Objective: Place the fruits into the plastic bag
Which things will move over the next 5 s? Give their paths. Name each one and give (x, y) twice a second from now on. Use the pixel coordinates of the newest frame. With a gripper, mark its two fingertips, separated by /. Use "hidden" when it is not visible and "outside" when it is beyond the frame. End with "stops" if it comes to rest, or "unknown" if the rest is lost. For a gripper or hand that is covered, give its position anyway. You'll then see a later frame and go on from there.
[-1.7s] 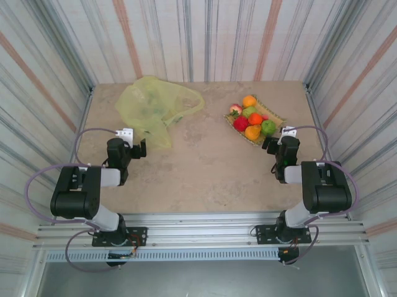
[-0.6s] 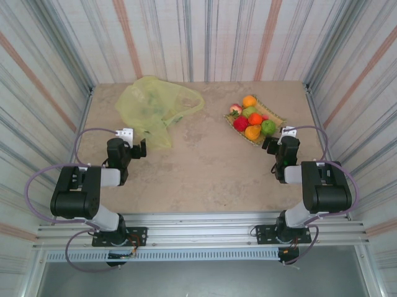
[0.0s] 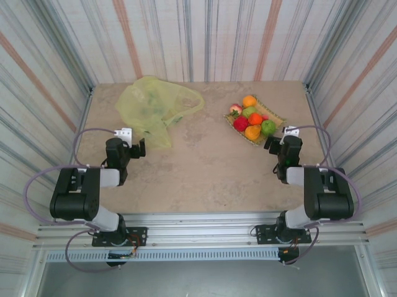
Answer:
yellow-green plastic bag: (156, 110) (156, 110) (156, 110) (156, 108) (156, 107) (157, 108) (159, 107) (164, 110) (174, 119) (184, 129) (185, 129)
robot's left gripper: (123, 138)/(143, 139) (101, 136)/(121, 126) (147, 110)/(168, 111) (153, 112)/(169, 118) (154, 111)/(169, 117) (153, 111)/(168, 115) (151, 108)/(165, 113) (158, 109)/(158, 109) (162, 111)/(164, 111) (179, 135)/(181, 135) (164, 131)/(164, 131)
robot's right gripper: (270, 134)/(291, 139) (291, 112)/(310, 124) (233, 109)/(255, 110) (232, 115)/(253, 116) (230, 120)/(251, 122) (228, 122)/(249, 124) (228, 123)/(248, 125) (228, 124)/(248, 127) (201, 133)/(219, 136) (193, 135)/(200, 137) (212, 133)/(212, 133)

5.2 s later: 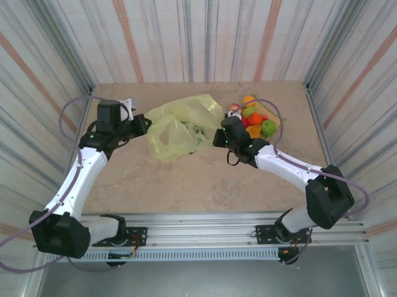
yellow-green plastic bag: (184, 127) (182, 130) (181, 127) (184, 139) (179, 141) (177, 142) (178, 142) stops
robot's left gripper: (151, 123)/(151, 123) (149, 122)/(149, 122) (164, 118)/(164, 118) (166, 122)/(167, 122) (167, 124)/(168, 124) (159, 127)/(159, 127) (162, 127)/(162, 127) stops
robot's right gripper: (219, 133)/(219, 133) (226, 134)/(226, 134) (208, 132)/(213, 132) (213, 142)/(226, 140) (217, 143)/(228, 140) (252, 121)/(267, 124) (249, 123)/(266, 125) (243, 129)/(261, 126) (243, 132)/(259, 128) (244, 133)/(259, 130) (244, 135)/(258, 132)

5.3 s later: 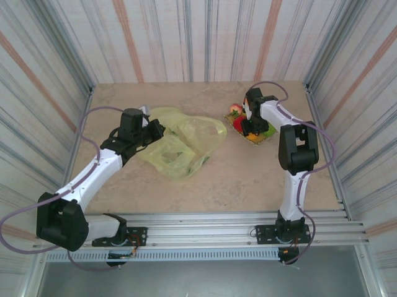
yellow-green plastic bag: (181, 142) (184, 143) (186, 144) (187, 143) (189, 141) (189, 139) stops
yellow-orange fruit: (252, 132) (249, 132) (215, 148) (197, 145) (186, 148) (180, 152) (176, 154) stops
robot's left gripper: (164, 128)/(164, 127) (168, 131)/(168, 131) (173, 132)/(173, 132) (181, 132)/(181, 132) (184, 130)/(184, 130) (178, 127)/(178, 127) stops
robot's right gripper: (245, 135)/(257, 132) (242, 136)/(255, 134) (206, 150)/(217, 146) (187, 142)/(197, 141) (177, 140)/(190, 141) (184, 138)/(197, 138) (210, 137)/(226, 133) (237, 123)/(255, 121) (260, 124)/(280, 124) (254, 126)/(273, 117) (250, 126)/(265, 113)

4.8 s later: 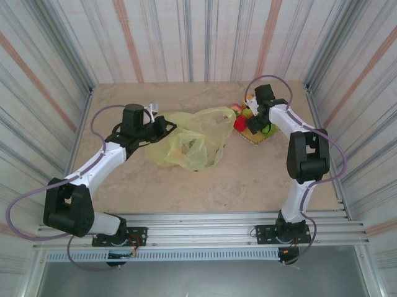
deep orange tangerine: hidden (256, 122) (256, 123) (255, 123) (255, 123) (255, 121) (252, 122) (219, 128) (192, 138) (186, 148) (185, 149)
robot's right gripper: (252, 128)/(269, 116) (249, 125)/(262, 113) (250, 124)/(260, 114) (249, 126)/(260, 116) (249, 128)/(258, 119) (249, 125)/(257, 118) (250, 121)/(260, 114) (212, 133)/(221, 128) (185, 138)/(194, 137) (178, 139)/(190, 141) (181, 134)/(194, 135)

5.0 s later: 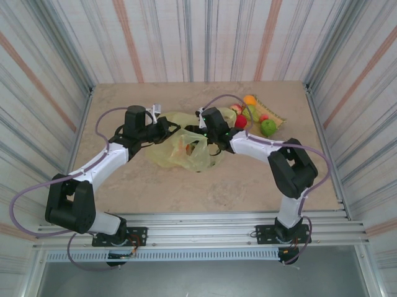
red apple: (239, 122) hidden (239, 122) (239, 122) (239, 122) (239, 123) (239, 123) (247, 114) (224, 116) (195, 131) (178, 139)
robot's left gripper: (180, 127)/(180, 127) (180, 129)/(180, 129) (171, 129)/(172, 129) (168, 127)/(168, 127) (168, 127)/(168, 127) (168, 127)/(169, 127) (169, 128)/(169, 127) (172, 126)/(172, 126) (175, 125)/(175, 125) stops
robot's right gripper: (181, 134)/(194, 135) (206, 120)/(222, 116) (247, 110)/(265, 110) (237, 122)/(254, 121) (232, 124)/(249, 119) (232, 124)/(246, 119) (234, 124)/(245, 120) (246, 114)/(258, 112) (211, 118)/(222, 115) (187, 132)/(198, 131) (175, 136)/(184, 139)

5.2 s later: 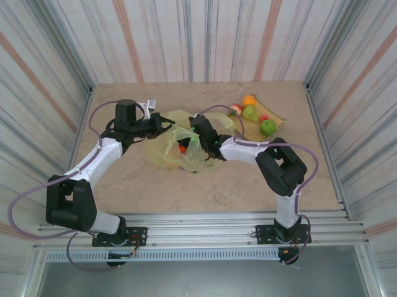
red apple: (175, 140) (169, 144) stops
green apple: (268, 127) (268, 127) (268, 127) (268, 127) (268, 127) (268, 127) (268, 127) (268, 127) (268, 127) (269, 119) (269, 113)
robot's right gripper: (171, 137)/(182, 141) (168, 137)/(181, 143) (176, 133)/(187, 138) (201, 131)/(216, 132) (235, 120)/(255, 117) (260, 121)/(283, 121) (258, 126)/(279, 124) (258, 127)/(278, 124) (262, 127)/(276, 125) (263, 124)/(277, 122) (243, 106)/(258, 104)

